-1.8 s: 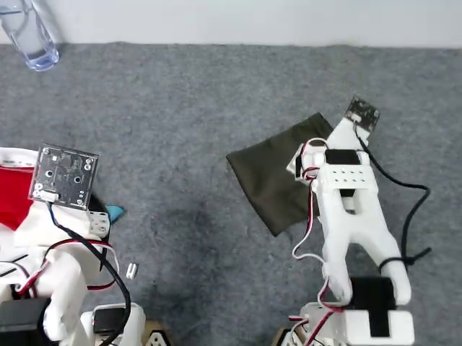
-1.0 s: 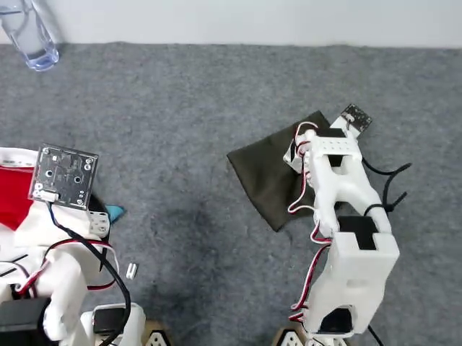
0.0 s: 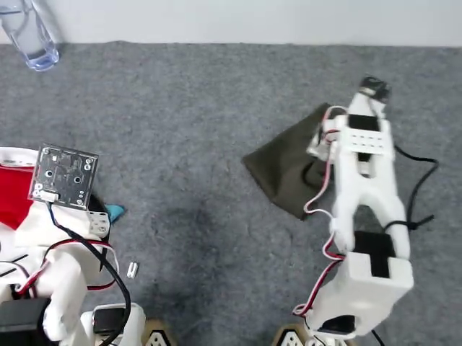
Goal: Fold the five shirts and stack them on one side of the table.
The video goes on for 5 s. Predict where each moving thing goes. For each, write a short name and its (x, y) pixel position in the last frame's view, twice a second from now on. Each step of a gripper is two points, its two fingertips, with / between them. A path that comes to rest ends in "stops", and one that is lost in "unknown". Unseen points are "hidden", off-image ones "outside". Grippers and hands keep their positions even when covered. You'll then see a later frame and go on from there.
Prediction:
folded dark olive shirt: (312, 163) (370, 183) (418, 199) stops
red shirt: (35, 210) (35, 210) (35, 210) (35, 210) (35, 210) (35, 210) (35, 210) (35, 210) (20, 193) (47, 156) (107, 131)
left gripper: (78, 193)/(85, 190) (78, 193)/(85, 190) (78, 193)/(85, 190) (78, 193)/(85, 190) (47, 206)/(56, 204) (43, 201)/(62, 208) (47, 192)/(78, 208) (56, 202)/(67, 208) (18, 185)/(24, 189) (8, 90)/(13, 90) (27, 10)/(33, 8)
right gripper: (329, 162)/(335, 166) (382, 183)/(388, 187) (424, 200)/(432, 206) (429, 191)/(447, 202) (394, 195)/(415, 196) (375, 208)/(395, 206) (363, 222)/(381, 220) stops

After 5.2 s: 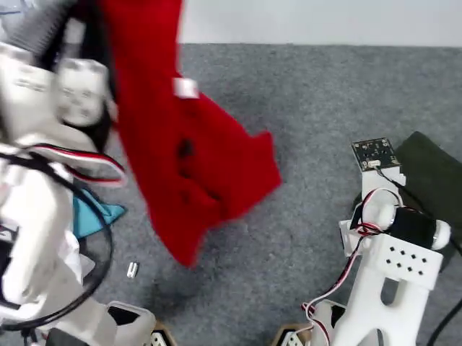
red shirt: (184, 141) (204, 226) (204, 226) (204, 226) (204, 226) (206, 224) (238, 212) (267, 202) (273, 204) (279, 205) (280, 205)
left gripper: (81, 0)/(91, 0) (148, 115)/(186, 123) (61, 137)/(92, 137) (61, 196)/(88, 193) (72, 206)/(96, 205) (74, 208)/(97, 208) stops
right gripper: (362, 225)/(380, 222) (362, 225)/(380, 222) (345, 225)/(365, 216) (307, 216)/(328, 201) (271, 216)/(286, 200) (272, 194)/(278, 189) (320, 164)/(326, 159) (355, 147)/(362, 141) (328, 186)/(340, 174) (300, 224)/(317, 208) (258, 265)/(271, 245)

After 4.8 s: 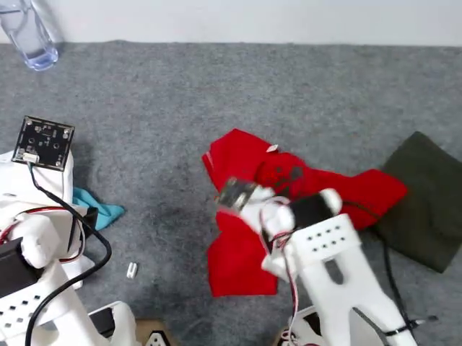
red shirt: (280, 205) (280, 205) (280, 205) (281, 204) (286, 194) (290, 170) (282, 150) (280, 181) (270, 208) (265, 220) (263, 222)
right gripper: (266, 255)/(282, 236) (247, 280)/(255, 257) (247, 281)/(250, 263) (247, 272)/(249, 263) (270, 218)/(273, 211) (285, 94)/(292, 88) (301, 14)/(313, 12) (299, 55)/(309, 49) (305, 143)/(316, 129) (307, 213)/(320, 193) (322, 222)/(341, 211)

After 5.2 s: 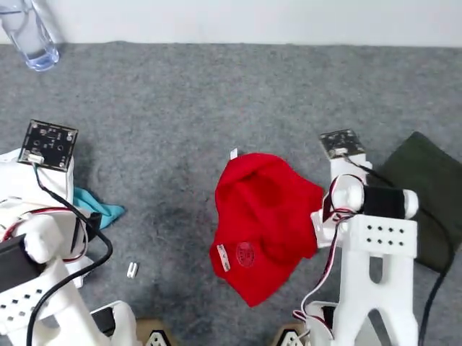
red shirt: (263, 222) (263, 222) (261, 222) (255, 222) (255, 219) (258, 221) (258, 221) (258, 221) (258, 221) (258, 221) (266, 212)
right gripper: (328, 220)/(350, 213) (300, 227)/(328, 228) (282, 227)/(304, 230) (269, 222)/(279, 223) (280, 206)/(292, 206) (328, 202)/(348, 197) (297, 232)/(316, 229) (296, 229)/(310, 227) (300, 224)/(310, 223) (304, 220)/(310, 218) (321, 183)/(327, 180)

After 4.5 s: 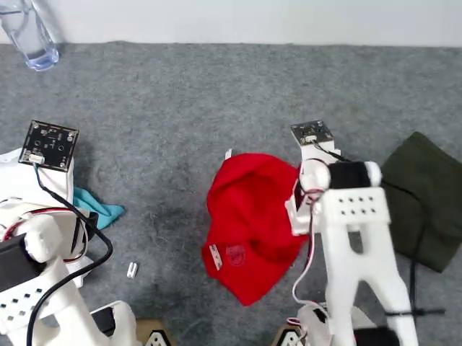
red shirt: (258, 221) (267, 211) (275, 201) (273, 194) (254, 191) (235, 188) (228, 196) (229, 210) stops
left gripper: (77, 212)/(98, 213) (78, 212)/(98, 213) (78, 212)/(98, 213) (78, 212)/(97, 213) (78, 212)/(97, 213) (78, 212)/(97, 213) (110, 217)/(129, 223) (163, 225)/(182, 238) (187, 224)/(204, 238) (204, 220)/(219, 234) (215, 230)/(227, 241)
right gripper: (304, 220)/(310, 218) (322, 180)/(328, 178) (340, 141)/(346, 137) (343, 105)/(349, 101) (322, 75)/(328, 69) (301, 44)/(307, 37) (302, 67)/(308, 60) (318, 124)/(325, 119) (326, 137)/(332, 133) (332, 139)/(338, 135) (333, 140)/(340, 137)

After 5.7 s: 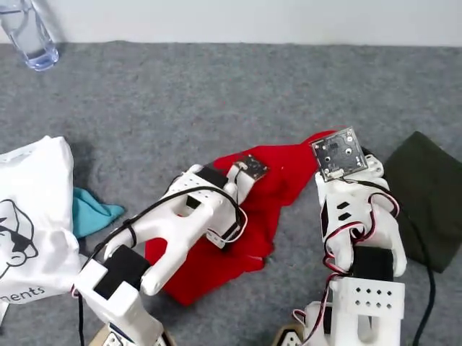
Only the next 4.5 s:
red shirt: (230, 213) (230, 213) (231, 210) (239, 206) (243, 214) (243, 225) stops
left gripper: (224, 244)/(228, 247) (227, 236)/(232, 240) (197, 216)/(202, 220) (154, 198)/(159, 202) (151, 215)/(157, 219) (163, 235)/(174, 244) (164, 231)/(183, 247) (166, 232)/(181, 247) (171, 234)/(182, 246) (178, 239)/(188, 248)
right gripper: (333, 141)/(339, 137) (332, 141)/(339, 137) (347, 136)/(354, 133) (377, 132)/(384, 129) (371, 143)/(378, 140) (352, 155)/(358, 151) (349, 154)/(356, 151) stops

